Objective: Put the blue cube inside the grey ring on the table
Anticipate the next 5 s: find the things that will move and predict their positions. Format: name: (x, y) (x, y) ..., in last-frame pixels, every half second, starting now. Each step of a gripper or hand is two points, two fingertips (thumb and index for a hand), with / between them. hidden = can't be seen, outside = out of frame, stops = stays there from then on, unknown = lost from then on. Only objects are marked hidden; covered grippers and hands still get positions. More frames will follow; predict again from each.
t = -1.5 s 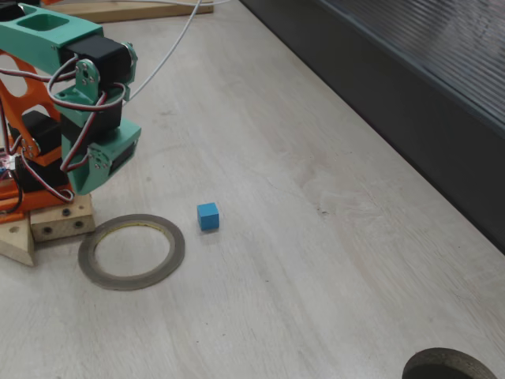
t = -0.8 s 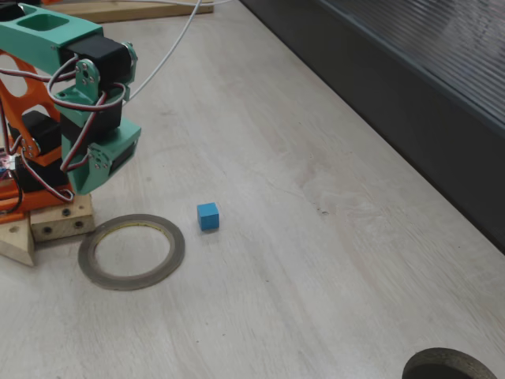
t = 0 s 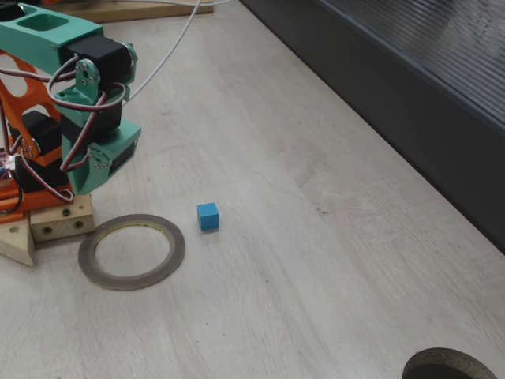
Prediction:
gripper: (95, 194)/(94, 195) (95, 194)/(94, 195) (107, 195)/(107, 196) (157, 190)/(156, 191) (157, 189)/(157, 190) (211, 206)/(210, 207) (225, 218)/(224, 218) (224, 218)/(224, 218) (224, 218)/(224, 219) (201, 213)/(201, 217) (186, 209)/(180, 236)

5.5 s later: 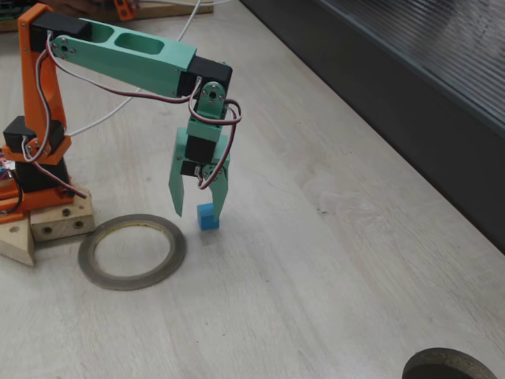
blue cube: (208, 216) (208, 216) (208, 216) (208, 216) (208, 216) (208, 216) (205, 216) (193, 214) (193, 211) (199, 189) (183, 199)
human hand: (87, 9)/(107, 5) (90, 10)/(110, 6) (93, 12)/(112, 7) (100, 16)/(115, 10) (111, 21)/(123, 15) (121, 22)/(131, 16) (120, 23)/(130, 16) (117, 22)/(125, 13) outside outside outside
gripper: (185, 209)/(178, 236) (185, 209)/(179, 237) (197, 213)/(191, 241) (196, 214)/(189, 242) (191, 218)/(185, 246) (191, 218)/(185, 246) (192, 218)/(185, 245) (192, 218)/(190, 226) (192, 218)/(190, 226) (207, 197)/(205, 206) (189, 213)/(185, 222)

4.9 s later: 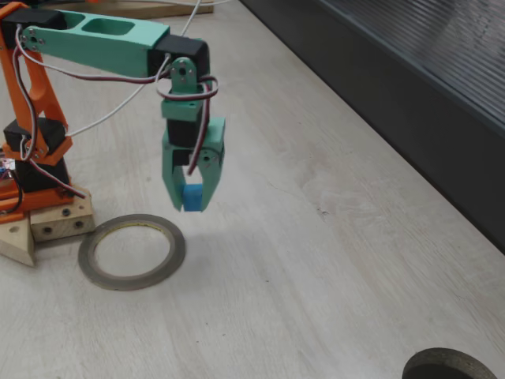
blue cube: (193, 197) (146, 205) (130, 212) (119, 218) (116, 222) (113, 224) (112, 225) (113, 226) (116, 233) (117, 238) (116, 238)
human hand: outside outside outside outside outside (78, 18)/(86, 9) (76, 20)/(86, 10) (76, 22)/(90, 14) (79, 21)/(92, 14) stops
gripper: (201, 207)/(198, 216) (157, 215)/(152, 224) (134, 225)/(127, 233) (124, 234)/(115, 242) (121, 237)/(112, 245) (117, 238)/(107, 245) (116, 238)/(106, 245) (115, 238)/(106, 245) (116, 238)/(106, 245) (115, 238)/(82, 264) (115, 238)/(81, 265)

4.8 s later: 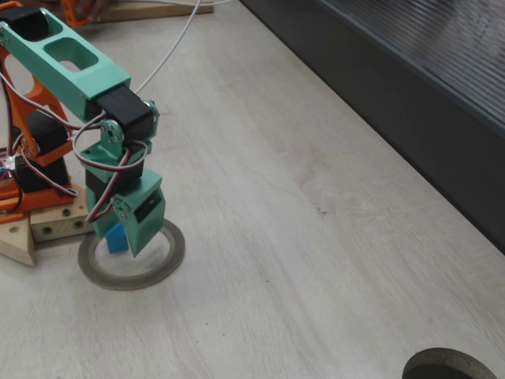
gripper: (115, 237)/(80, 265) (121, 225)/(84, 253) (115, 213)/(78, 241) (105, 204)/(67, 231) (105, 204)/(67, 231) (105, 204)/(80, 222) (103, 205)/(92, 213) (87, 214)/(76, 218) stops

